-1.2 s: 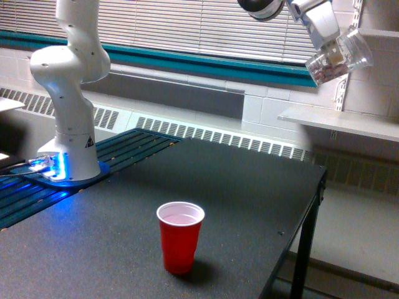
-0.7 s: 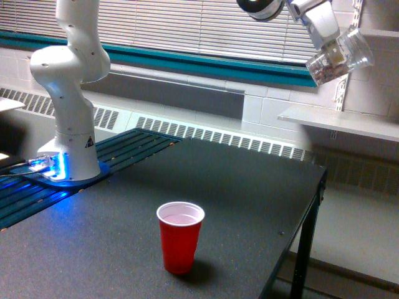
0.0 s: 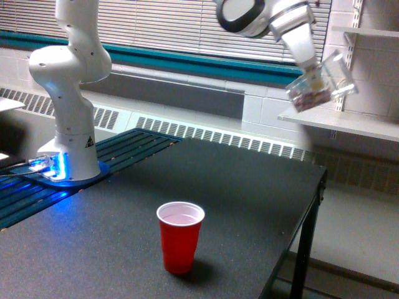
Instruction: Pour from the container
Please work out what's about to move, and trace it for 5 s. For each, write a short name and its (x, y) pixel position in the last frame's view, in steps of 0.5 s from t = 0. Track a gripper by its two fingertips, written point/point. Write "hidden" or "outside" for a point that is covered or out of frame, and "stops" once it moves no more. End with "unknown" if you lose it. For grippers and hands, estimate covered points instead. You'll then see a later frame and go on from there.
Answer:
clear plastic cup: (322, 83) (286, 114) (246, 137) (204, 155) (168, 171) (154, 176) (149, 177) (145, 179) (143, 179) (147, 179) (149, 178)
wrapped candies: (309, 98) (271, 128) (230, 150) (188, 168) (152, 182) (138, 185) (135, 185) (132, 185) (133, 186) (141, 188) hidden
gripper: (313, 87)/(313, 87) (278, 115)/(279, 115) (239, 137)/(240, 137) (200, 154)/(202, 154) (165, 170)/(166, 170) (152, 175)/(153, 175) (149, 177)/(150, 177) (146, 176)/(147, 176) (144, 175)/(145, 175) (149, 174)/(149, 174) (149, 176)/(149, 176)

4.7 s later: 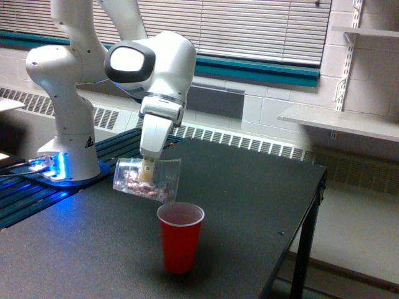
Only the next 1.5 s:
red plastic cup: (180, 237) (186, 237) (192, 237) (195, 237)

